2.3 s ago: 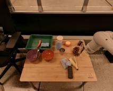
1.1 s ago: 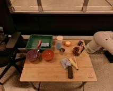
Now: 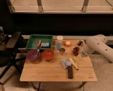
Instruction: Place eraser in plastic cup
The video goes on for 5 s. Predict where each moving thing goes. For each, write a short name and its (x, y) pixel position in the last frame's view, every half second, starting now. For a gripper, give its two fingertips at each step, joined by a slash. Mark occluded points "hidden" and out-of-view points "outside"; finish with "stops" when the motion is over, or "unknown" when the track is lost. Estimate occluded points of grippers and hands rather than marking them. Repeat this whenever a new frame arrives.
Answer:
black rectangular eraser: (70, 72) (70, 72) (70, 72) (70, 72) (70, 72) (70, 72) (70, 72) (70, 71) (72, 64) (72, 53) (71, 51)
gray cloth: (66, 63) (66, 63) (66, 63) (66, 63) (66, 63) (66, 63) (66, 63) (65, 64) (63, 64) stops
robot's right gripper: (77, 60)/(83, 54) (76, 64)/(84, 60) (75, 65)/(83, 61) (72, 67)/(79, 63) (69, 69)/(76, 66) (67, 71)/(74, 67) (66, 72)/(73, 69) (69, 69)/(71, 69) (72, 62)/(73, 62) (72, 50)/(73, 50) (72, 49)/(73, 49)

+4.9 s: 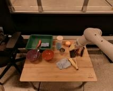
black rectangular eraser: (72, 52) (69, 47) (67, 43) (64, 40) (61, 38) (59, 37) (59, 38) (59, 38) (59, 39) (59, 40) (58, 42)
robot's right gripper: (72, 49)/(73, 49) (71, 44)/(71, 44) (67, 38)/(68, 38) (65, 38)/(66, 38) (61, 37)/(62, 36) (60, 35)/(61, 35) (60, 36)/(61, 36) (60, 37)/(61, 36) (59, 38)/(62, 37) (57, 40)/(64, 37) (57, 40)/(63, 37)

